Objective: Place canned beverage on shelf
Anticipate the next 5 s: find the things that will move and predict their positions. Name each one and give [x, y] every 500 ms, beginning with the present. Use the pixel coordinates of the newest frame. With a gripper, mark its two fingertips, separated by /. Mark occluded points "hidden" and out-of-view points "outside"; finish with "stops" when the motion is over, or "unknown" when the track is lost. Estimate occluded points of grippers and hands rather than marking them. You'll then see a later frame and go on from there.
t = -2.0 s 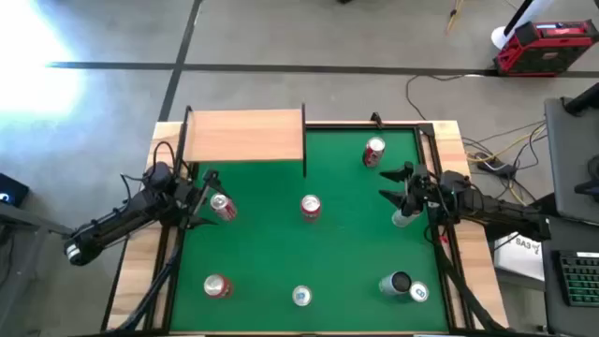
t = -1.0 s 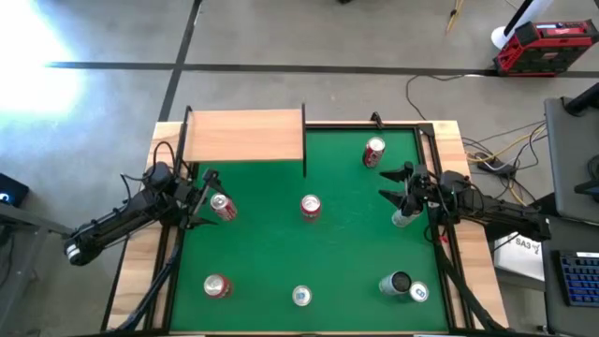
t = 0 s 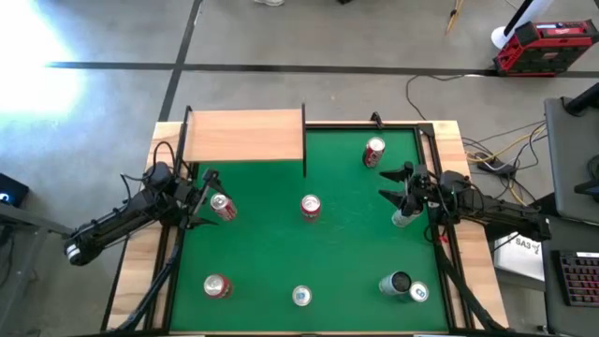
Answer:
robot's left gripper: [232, 200]/[220, 223] [232, 200]/[220, 223] [232, 200]/[220, 223] [232, 200]/[220, 223] [232, 200]/[220, 223] [232, 200]/[220, 223] [233, 162]/[236, 185] [228, 152]/[236, 172] [227, 148]/[234, 157] [225, 141]/[234, 154] [217, 162]/[234, 165]

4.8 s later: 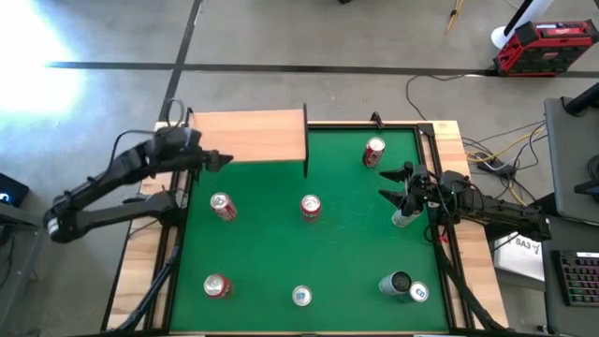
dark red soda can: [223, 207] [223, 207] [223, 207] [223, 207] [223, 207] [223, 207] [224, 206] [227, 206] [229, 205] [226, 183] [210, 150]
robot's left gripper: [220, 155]/[234, 158] [214, 179]/[235, 181] [214, 201]/[236, 198] [206, 210]/[229, 204] [209, 214]/[234, 211] [207, 213]/[231, 211] [211, 205]/[235, 206] [218, 200]/[234, 202] [223, 201]/[240, 204] [219, 177]/[236, 181] [199, 144]/[217, 146]

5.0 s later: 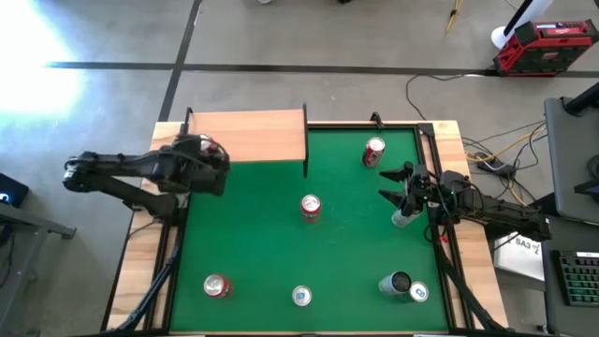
dark red soda can: [210, 150] [212, 138] [214, 125] [209, 114] [203, 113] stops
robot's left gripper: [199, 144]/[217, 146] [197, 128]/[216, 126] [198, 116]/[215, 112] [198, 109]/[215, 106] [195, 106]/[212, 104] [196, 107]/[213, 105] [196, 109]/[214, 108] [196, 125]/[217, 122] [206, 156]/[226, 154] [216, 216]/[237, 215] [202, 256]/[228, 254]

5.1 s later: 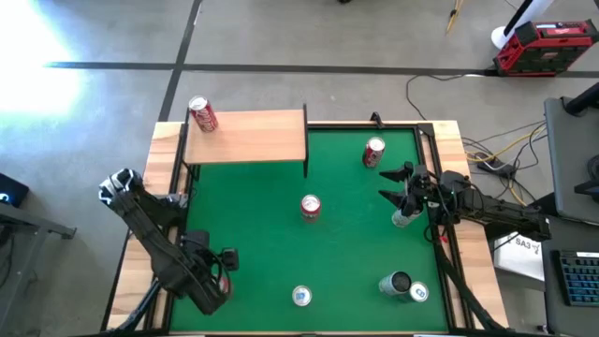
bright red cola can: [218, 286] hidden hidden hidden hidden hidden hidden hidden hidden hidden [229, 218]
robot's left gripper: [201, 260]/[227, 257] [199, 280]/[225, 272] [204, 294]/[229, 282] [205, 296]/[226, 283] [209, 295]/[225, 285] [205, 293]/[224, 281] [203, 291]/[222, 279] [202, 289]/[221, 277] [202, 290]/[222, 276] [206, 280]/[223, 271] [222, 220]/[240, 220]

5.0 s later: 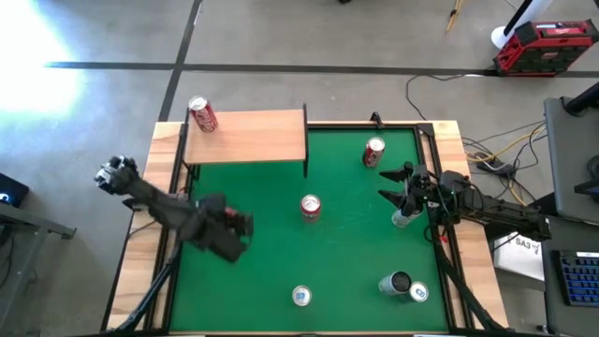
bright red cola can: [229, 218] [236, 179] [243, 139] [235, 123] [230, 113] [232, 113] stops
robot's left gripper: [222, 220]/[240, 220] [220, 165]/[238, 169] [235, 135]/[252, 140] [227, 122]/[244, 124] [223, 114]/[240, 115] [225, 113]/[241, 114] [224, 112]/[241, 113] [221, 113]/[242, 115] [222, 107]/[246, 108] [228, 116]/[253, 120] [248, 115]/[271, 123]

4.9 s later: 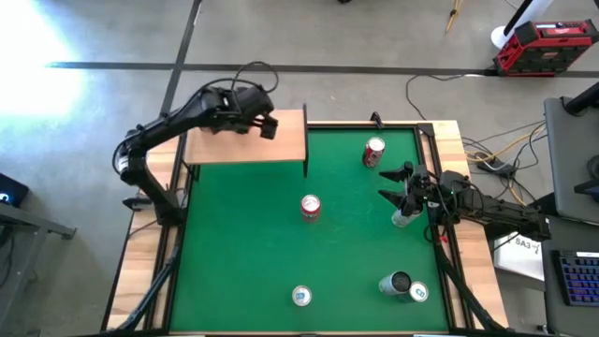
robot's left gripper: [242, 118]/[266, 125] [254, 110]/[276, 116] [252, 111]/[274, 117] [243, 116]/[266, 120] [247, 128]/[270, 132] [252, 170]/[276, 178] [275, 193]/[297, 203] [279, 200]/[301, 212] [295, 203]/[317, 215] [298, 201]/[321, 209] [300, 200]/[324, 205]

